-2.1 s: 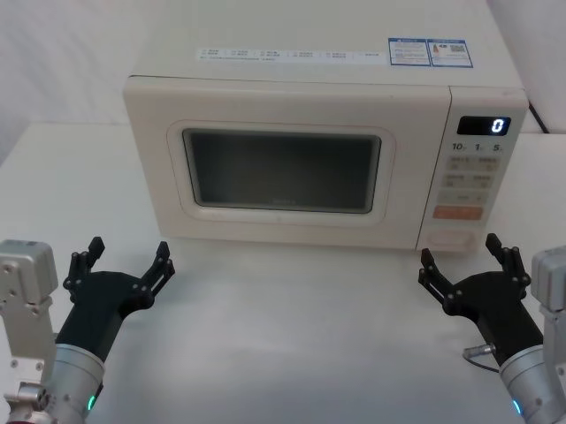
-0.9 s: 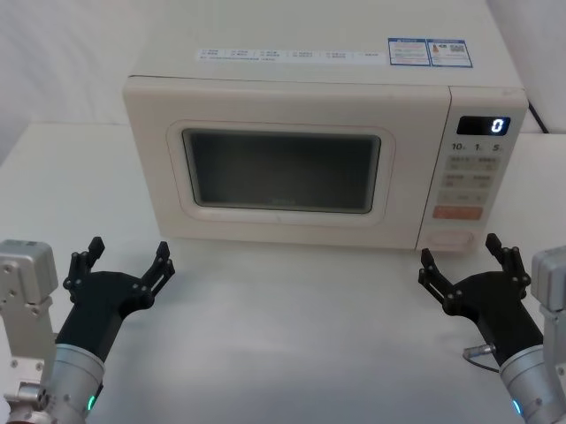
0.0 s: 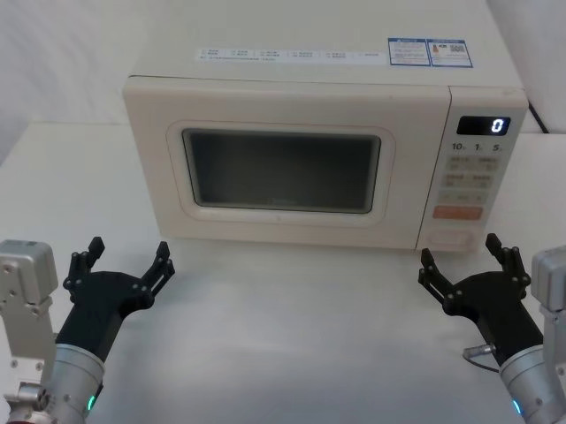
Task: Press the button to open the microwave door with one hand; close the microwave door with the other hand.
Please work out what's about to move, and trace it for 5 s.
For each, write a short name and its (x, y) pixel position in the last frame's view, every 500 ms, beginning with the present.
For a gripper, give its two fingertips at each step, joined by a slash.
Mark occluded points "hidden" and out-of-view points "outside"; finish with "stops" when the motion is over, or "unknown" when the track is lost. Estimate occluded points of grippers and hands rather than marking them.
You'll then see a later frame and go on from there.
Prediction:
robot's right gripper: (429, 244)/(490, 232) (429, 244)/(489, 232) (442, 241)/(476, 234) (458, 241)/(464, 240) (462, 241)/(464, 240) (474, 250)/(475, 249) (461, 250)/(463, 250) (451, 242)/(453, 242) (451, 233)/(452, 233) (453, 232)/(455, 232) (454, 229)/(455, 229)

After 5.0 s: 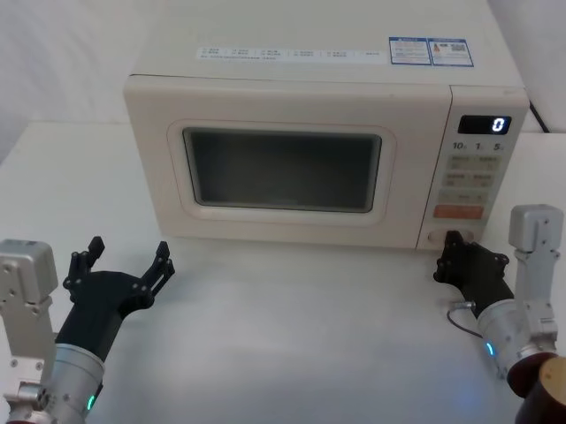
cream microwave door with window: (287, 164) (279, 177) (237, 233) (173, 254) stops
robot's right gripper: (454, 229)/(455, 229) (449, 223)/(450, 223) (449, 222)/(450, 222) (453, 233)/(455, 233) (460, 243)/(461, 243) (458, 244)/(466, 242) (446, 248)/(480, 239) (436, 250)/(491, 236) stops

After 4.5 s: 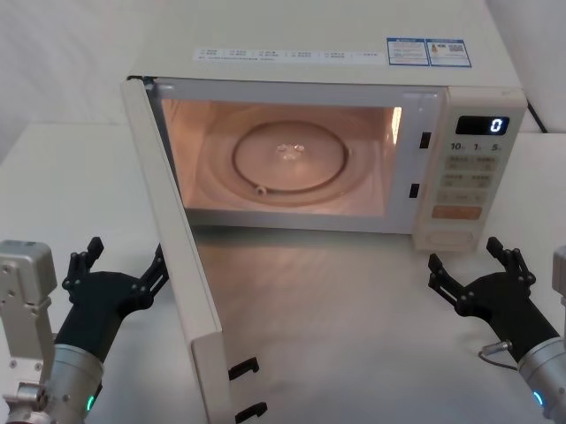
robot's left gripper: (100, 241)/(160, 244) (100, 241)/(160, 244) (100, 241)/(160, 244) (100, 241)/(160, 244) (100, 241)/(160, 244) (100, 241)/(160, 244) (109, 240)/(151, 243) (123, 243)/(136, 244) (127, 245)/(129, 245) (128, 242)/(130, 242) (106, 227)/(108, 227)

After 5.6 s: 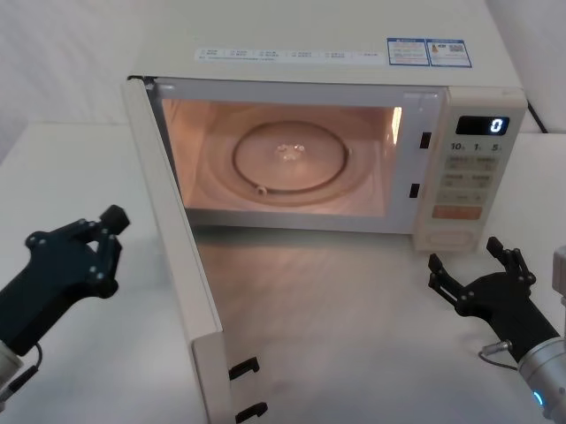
cream microwave door with window: (177, 253) (212, 249) (250, 228) (272, 207) (283, 191) (287, 180) (287, 174) (287, 170) stops
robot's left gripper: (123, 208)/(124, 209) (185, 205)/(187, 206) (253, 173)/(255, 174) (285, 164)/(286, 165) (278, 148)/(279, 149) (285, 141)/(286, 142) (287, 132)/(288, 133) (282, 131)/(284, 132) (279, 125)/(280, 126) stops

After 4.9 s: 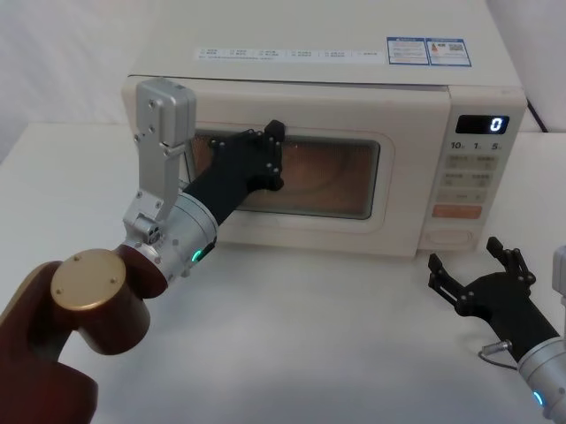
robot's left gripper: (278, 124)/(280, 125) (279, 125)/(281, 125) (279, 125)/(281, 126) (277, 121)/(279, 122) (248, 134)/(250, 134) (185, 155)/(196, 158) (129, 194)/(168, 201) (116, 223)/(174, 232) (121, 237)/(177, 246) stops

